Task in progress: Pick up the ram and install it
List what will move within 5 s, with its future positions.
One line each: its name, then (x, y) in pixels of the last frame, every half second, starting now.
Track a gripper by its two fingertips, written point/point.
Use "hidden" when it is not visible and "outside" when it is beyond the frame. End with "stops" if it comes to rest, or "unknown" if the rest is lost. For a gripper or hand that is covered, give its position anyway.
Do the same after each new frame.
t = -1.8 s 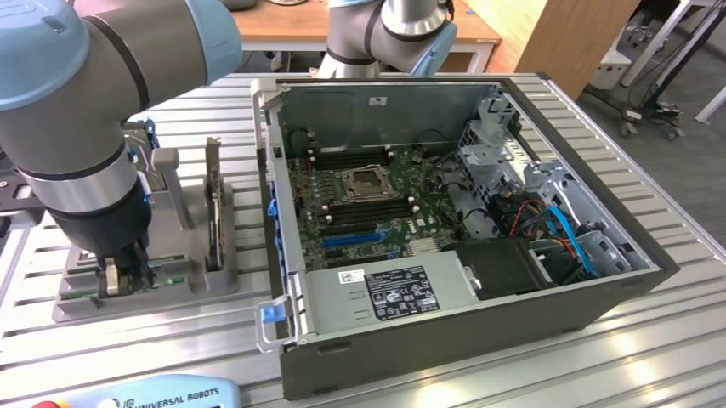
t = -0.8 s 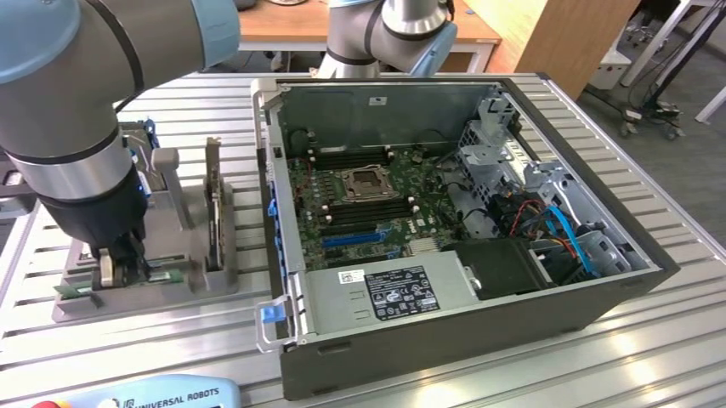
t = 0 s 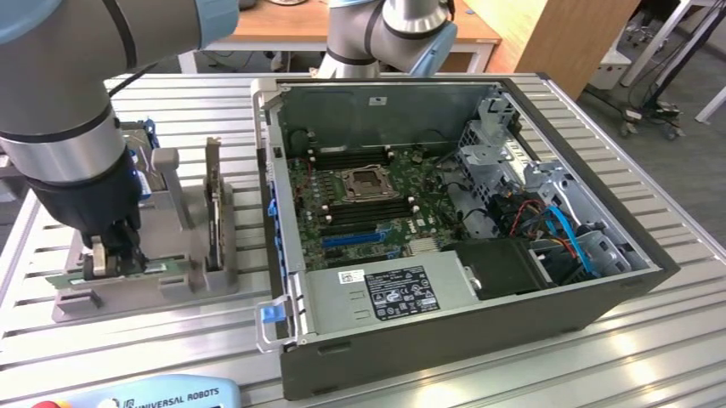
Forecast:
green RAM stick: (112, 274) (107, 267) (102, 260) (97, 252) (92, 245) (85, 236) (78, 226) (73, 217) (68, 209) (62, 201) (57, 194)
gripper: (135, 269)/(134, 270) (131, 262)/(131, 263) (127, 255)/(127, 256) (123, 247)/(123, 248) (118, 239)/(118, 240) (113, 230)/(113, 231) (108, 220)/(108, 221) (103, 210)/(102, 212) (98, 202)/(98, 203) (93, 193)/(93, 195) (89, 185)/(88, 186)

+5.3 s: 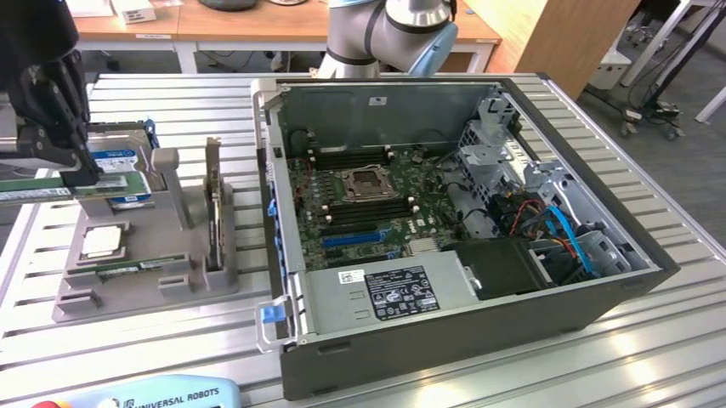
green RAM stick: (53, 189) (52, 186) (51, 184) (51, 181) (51, 179) (56, 178) (67, 177) (79, 175) (91, 174) (104, 174) (116, 173)
gripper: (86, 181)/(86, 182) (82, 174)/(82, 175) (79, 168)/(79, 169) (79, 168)/(79, 169) (80, 168)/(80, 169) (87, 167)/(87, 168) (97, 167)/(97, 168) (107, 166)/(107, 167) (118, 165)/(118, 166) (131, 164)/(131, 165) (144, 164)/(144, 165)

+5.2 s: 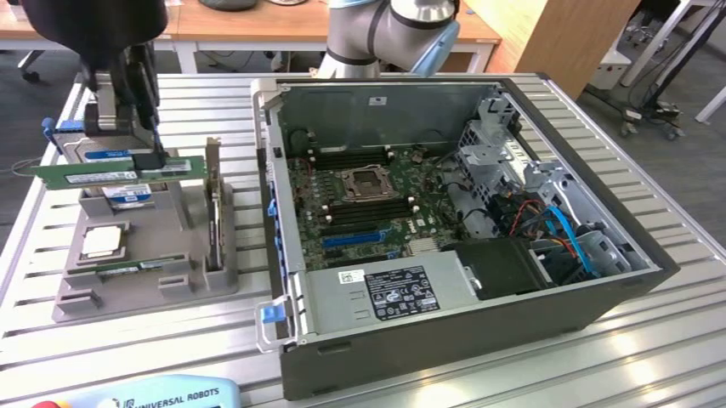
green RAM stick: (121, 172) (137, 171) (153, 170) (169, 168) (185, 167) (201, 165) (218, 164) (237, 162) (253, 161) (268, 160) (283, 159)
gripper: (149, 163)/(149, 164) (164, 162)/(164, 163) (180, 161)/(180, 162) (196, 159)/(196, 160) (210, 158)/(210, 159) (226, 157)/(226, 158) (244, 156)/(244, 157) (261, 154)/(261, 155) (278, 153)/(278, 154) (291, 152)/(291, 153) (306, 151)/(306, 152)

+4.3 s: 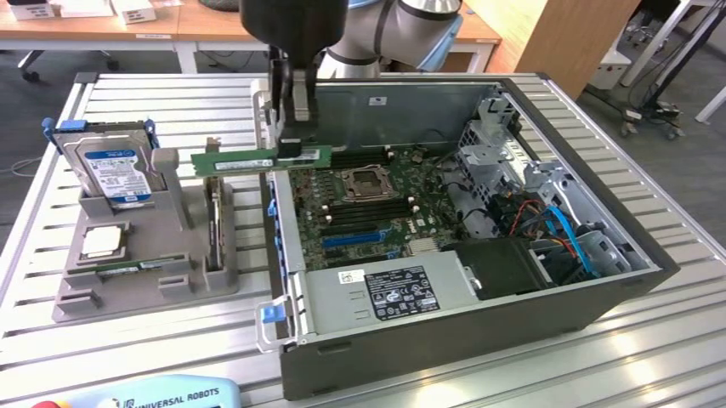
green RAM stick: (262, 161) (277, 160) (292, 159) (308, 157) (324, 156) (342, 155) (361, 153) (380, 152) (394, 152) (402, 151) (405, 149)
gripper: (286, 153)/(286, 154) (300, 152)/(300, 153) (316, 151)/(316, 152) (330, 150)/(330, 151) (344, 149)/(345, 150) (357, 148)/(357, 149) (370, 147)/(371, 148) (397, 146)/(398, 146) (414, 144)/(415, 145) (426, 144)/(426, 145) (428, 143)/(429, 144)

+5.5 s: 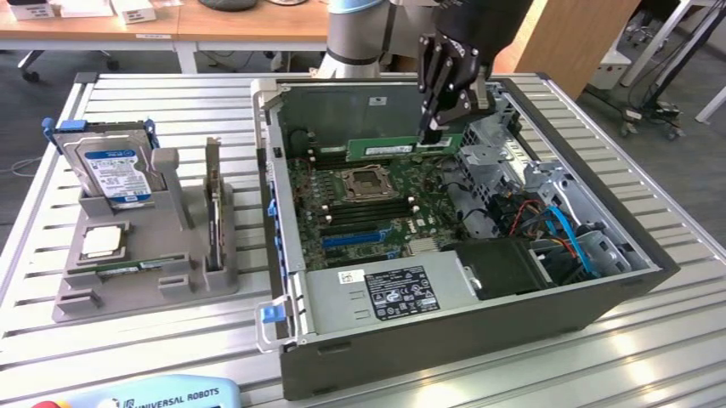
green RAM stick: (404, 147) (401, 141) (398, 135) (395, 129) (391, 124) (389, 120) (392, 120) (395, 121) (395, 124) (394, 127) (393, 130)
gripper: (427, 141)/(427, 142) (423, 134)/(423, 135) (419, 128)/(420, 129) (416, 122)/(416, 123) (413, 116)/(413, 117) (411, 113)/(411, 113) (413, 112)/(413, 113) (416, 113)/(417, 113) (416, 115)/(416, 116) (415, 119)/(415, 120) (415, 122)/(415, 122)

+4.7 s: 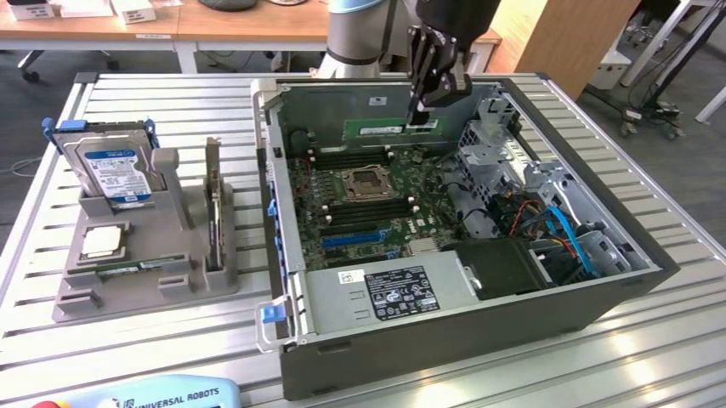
green RAM stick: (394, 128) (393, 130) (392, 133) (392, 136) (393, 139) (394, 143) (394, 146) (394, 148) stops
gripper: (415, 120)/(415, 121) (414, 122)/(415, 123) (414, 125)/(414, 125) (414, 128)/(414, 128) (414, 131)/(414, 132) (413, 135)/(414, 136) (413, 139)/(413, 139) (413, 142)/(413, 142) stops

